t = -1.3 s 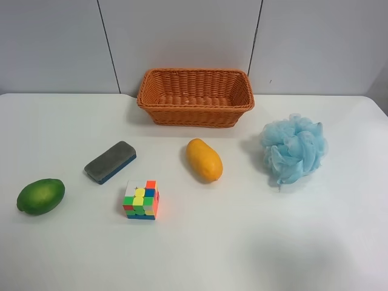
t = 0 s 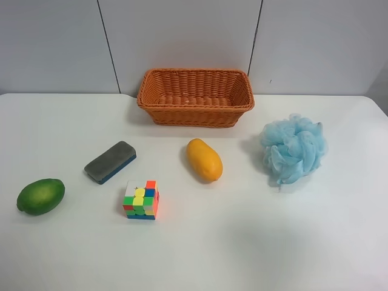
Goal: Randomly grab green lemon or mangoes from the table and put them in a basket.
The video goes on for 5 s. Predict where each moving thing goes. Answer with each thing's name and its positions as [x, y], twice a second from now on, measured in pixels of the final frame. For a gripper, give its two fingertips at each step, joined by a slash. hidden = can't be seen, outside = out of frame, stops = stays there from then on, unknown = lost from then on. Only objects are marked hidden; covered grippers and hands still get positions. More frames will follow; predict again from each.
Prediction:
yellow mango: [204, 159] [204, 159] [204, 159] [204, 159] [204, 159] [204, 161] [206, 156] [210, 137] [211, 115] [211, 99] [209, 90]
black robot gripper: outside [329, 105]/[364, 82] [212, 136]/[260, 111] [186, 178]/[231, 157] [185, 176]/[227, 160] [190, 176]/[221, 164] [194, 171]/[222, 160] [196, 152]/[228, 140] [198, 129]/[230, 118] [200, 109]/[227, 102] [199, 98]/[222, 93]

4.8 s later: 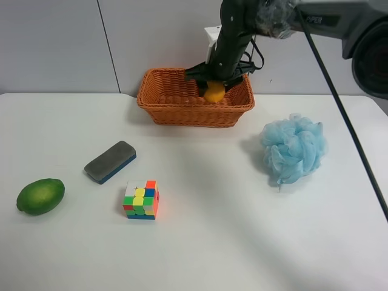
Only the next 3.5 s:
yellow mango: [212, 88] [207, 94] [204, 100] stops
black robot gripper: [201, 96]/[225, 92] [195, 98]/[223, 93] [190, 96]/[227, 91] [216, 62]/[264, 53] [256, 34]/[317, 17] outside outside outside

